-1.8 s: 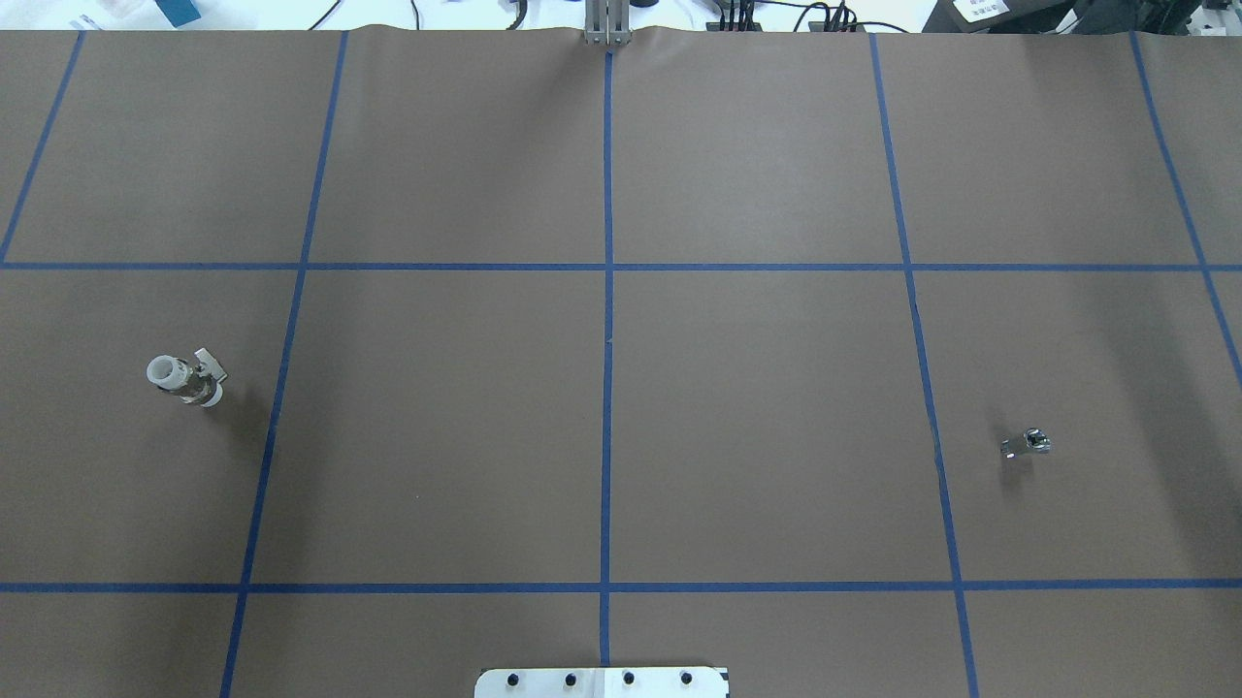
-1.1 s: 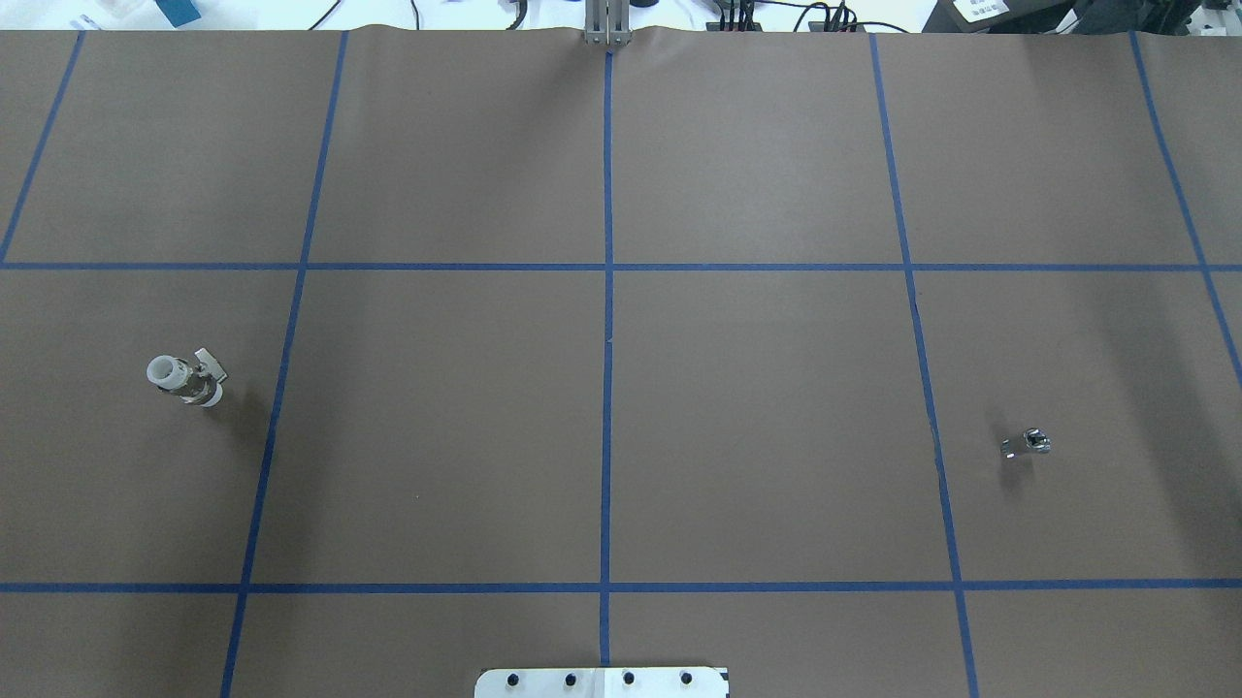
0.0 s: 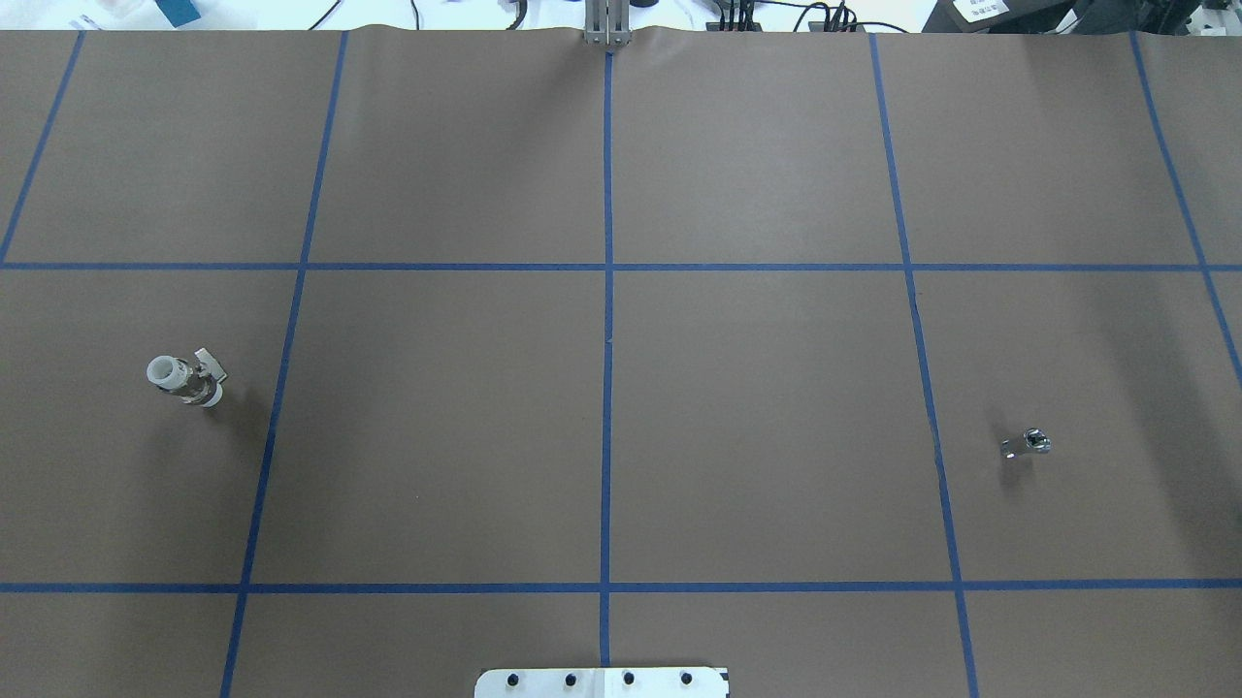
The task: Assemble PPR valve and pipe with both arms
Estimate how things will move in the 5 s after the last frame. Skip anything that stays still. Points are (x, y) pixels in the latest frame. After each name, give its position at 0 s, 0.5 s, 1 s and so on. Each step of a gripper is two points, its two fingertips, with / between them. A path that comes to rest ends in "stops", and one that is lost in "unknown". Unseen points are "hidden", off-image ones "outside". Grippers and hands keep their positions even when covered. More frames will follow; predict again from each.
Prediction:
white PPR valve with handle: (188, 380) (188, 380) (188, 380) (188, 380) (188, 380) (188, 380) (190, 379) (216, 368) (333, 358) (507, 367) (581, 369)
robot's left gripper: outside outside/(18, 257) (87, 313)/(154, 333) (141, 358)/(208, 377) (151, 377)/(216, 395) (151, 378)/(212, 395) (158, 379)/(212, 394) (187, 376)/(219, 384) (300, 350)/(335, 354) (502, 378)/(539, 376) (587, 367)/(624, 362)

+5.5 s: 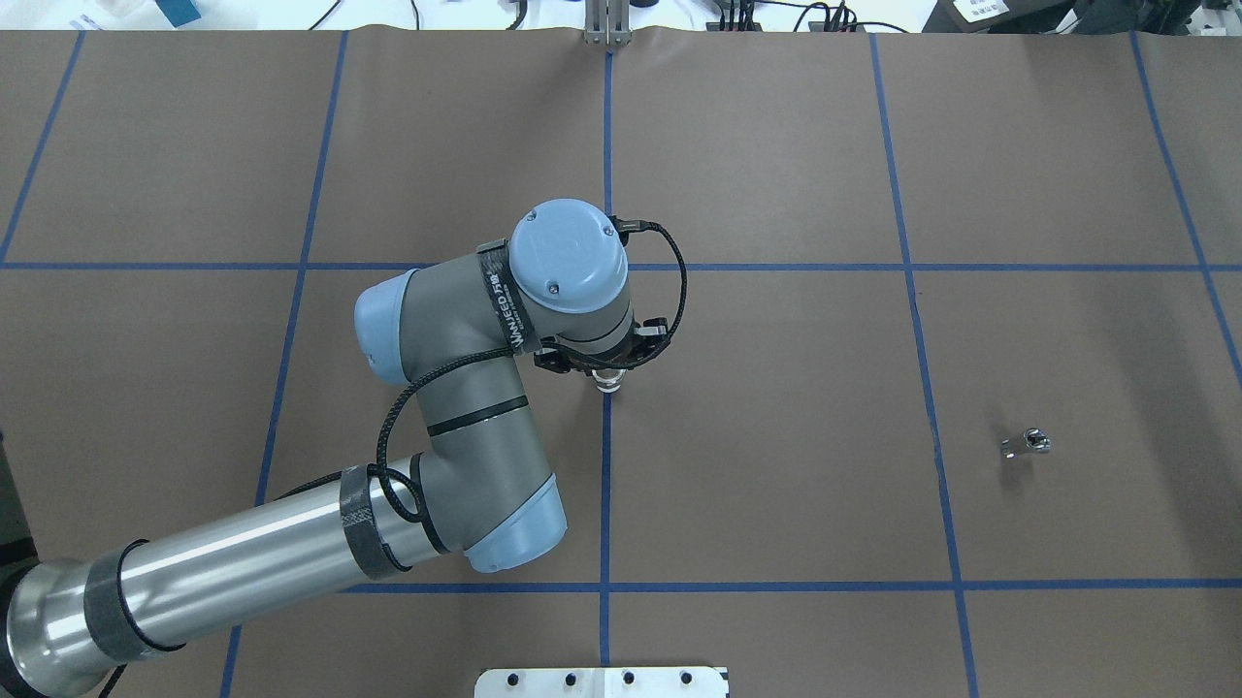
robot's left gripper: (594, 369)/(629, 364) (588, 370)/(633, 364) (573, 355)/(649, 347) (474, 316)/(558, 318) (282, 238)/(365, 262) (1, 156)/(83, 200) outside outside stops
robot's right gripper: outside outside outside outside outside outside (1192, 280)/outside (1074, 348)/(1149, 337) (1022, 403)/(1091, 390) (1007, 431)/(1067, 416) (1008, 445)/(1050, 434)

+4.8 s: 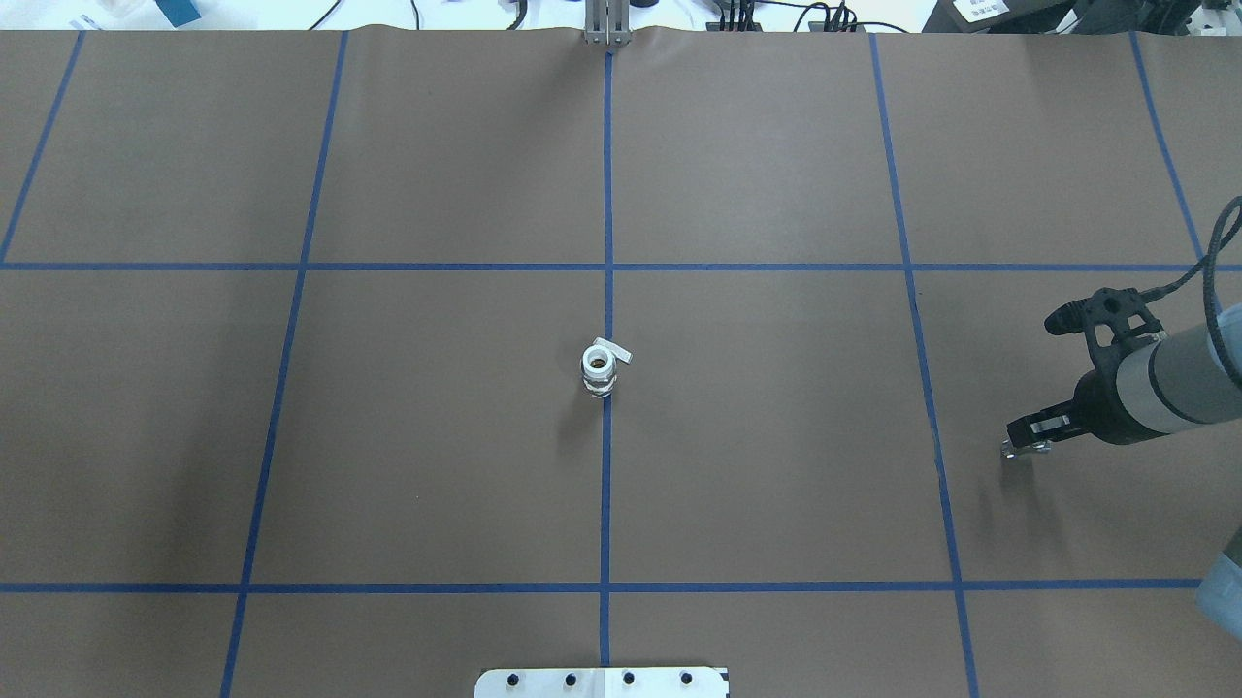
small chrome pipe fitting: (1027, 444) (1027, 444) (1023, 443) (1012, 437) (972, 406) (888, 342) (774, 318) (653, 303) (599, 327) hidden hidden
robot's right gripper: (1009, 439)/(1052, 428) (1008, 452)/(1049, 440) (1010, 451)/(1039, 442) (1007, 446)/(1026, 440) (966, 412)/(986, 406) (877, 347)/(899, 342) (756, 310)/(781, 310) (632, 298)/(657, 305) (579, 317)/(600, 329) (583, 343)/(603, 355) (584, 346)/(604, 358)

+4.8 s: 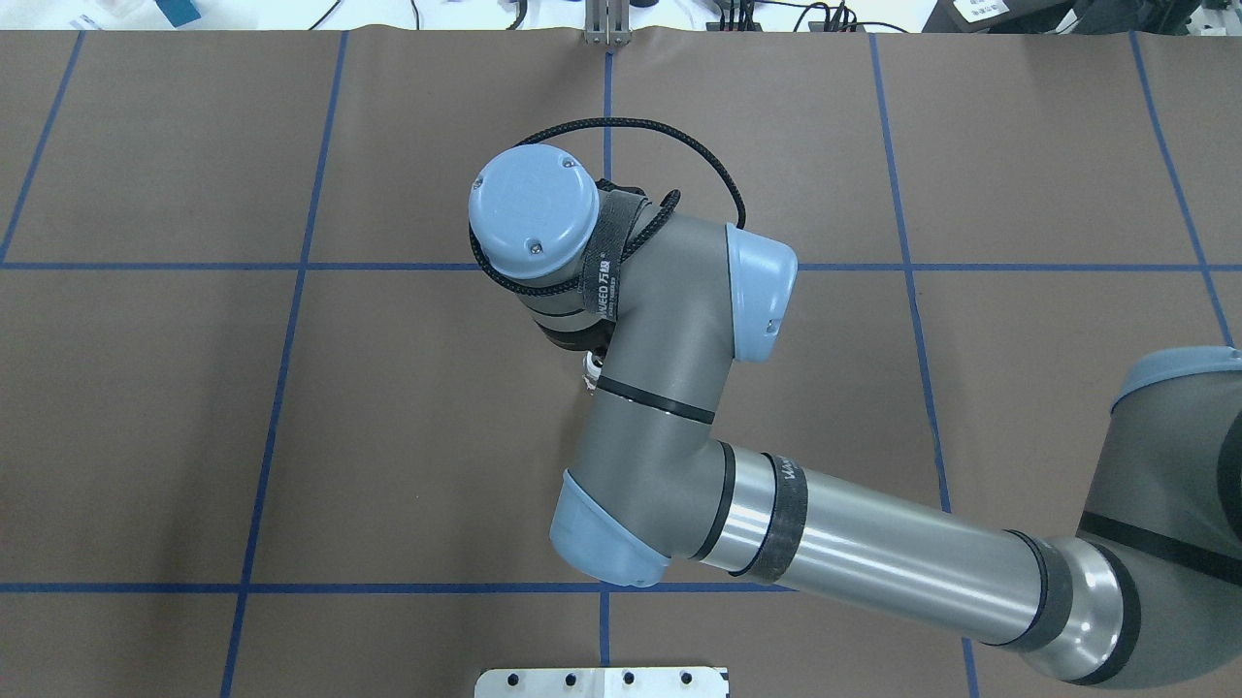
robot's right gripper: (586, 346)/(606, 358) (583, 346)/(603, 358) (585, 346)/(605, 358) (583, 347)/(603, 359) (583, 351)/(604, 362) (564, 337)/(624, 363) (615, 232)/(697, 260) (884, 134)/(970, 137) (1185, 117)/outside outside outside

